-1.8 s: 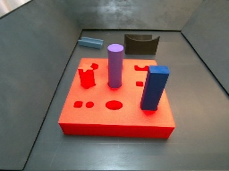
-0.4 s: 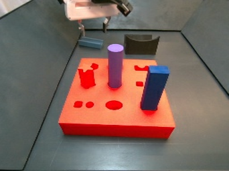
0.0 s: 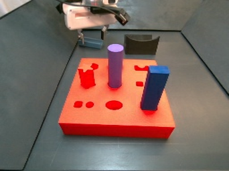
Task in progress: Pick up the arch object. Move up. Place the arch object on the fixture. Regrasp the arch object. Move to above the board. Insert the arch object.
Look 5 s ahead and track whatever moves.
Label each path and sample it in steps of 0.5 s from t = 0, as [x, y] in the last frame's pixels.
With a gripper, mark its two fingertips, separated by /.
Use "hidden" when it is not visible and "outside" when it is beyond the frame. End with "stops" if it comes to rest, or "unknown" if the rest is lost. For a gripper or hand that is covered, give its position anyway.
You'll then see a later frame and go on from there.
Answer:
light blue arch block: [91, 43] [91, 43] [92, 42] [94, 42] [94, 43] [93, 34] [93, 22] [92, 8] [98, 4] [110, 9] [122, 14]
gripper: [102, 40]/[85, 43] [103, 44]/[86, 48] [98, 45]/[90, 47] [101, 45]/[93, 47] [100, 46]/[92, 47] [100, 37]/[92, 39] [100, 25]/[92, 27] [99, 12]/[90, 14] [102, 5]/[92, 6] [117, 13]/[106, 14] [129, 18]/[118, 18]

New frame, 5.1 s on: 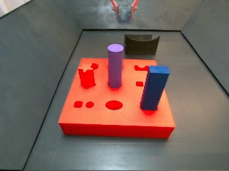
light blue arch block: [124, 15] [139, 2] [145, 1] [143, 3] [142, 15] [142, 28] [142, 39] stops
gripper: [131, 19]/[120, 19] [145, 7]/[134, 8] [152, 5]/[140, 6] [151, 5]/[140, 5] [150, 11]/[139, 11] [148, 30]/[138, 30] [148, 41]/[138, 40] [154, 39]/[133, 39] [158, 23]/[135, 23] [161, 11]/[136, 10] [165, 2]/outside

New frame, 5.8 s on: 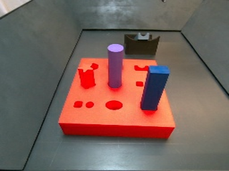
light blue arch block: [142, 40] [142, 40] [142, 40] [142, 40] [142, 40] [142, 40] [142, 40] [142, 36] [145, 15] [146, 4] hidden
gripper: [163, 2]/outside [162, 0]/outside outside outside [158, 2]/[133, 0] [153, 20]/[131, 20] [151, 34]/[130, 34] [146, 35]/[137, 35] [149, 17]/[140, 17] outside outside

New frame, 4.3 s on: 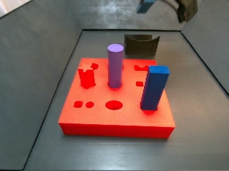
light blue arch block: [146, 4] hidden hidden hidden hidden hidden hidden [131, 5] [143, 22] [153, 46] [143, 51]
gripper: [151, 4]/[141, 4] outside outside outside outside outside outside outside [154, 13]/[137, 12] [160, 41]/[146, 41] [151, 47]/[138, 47]

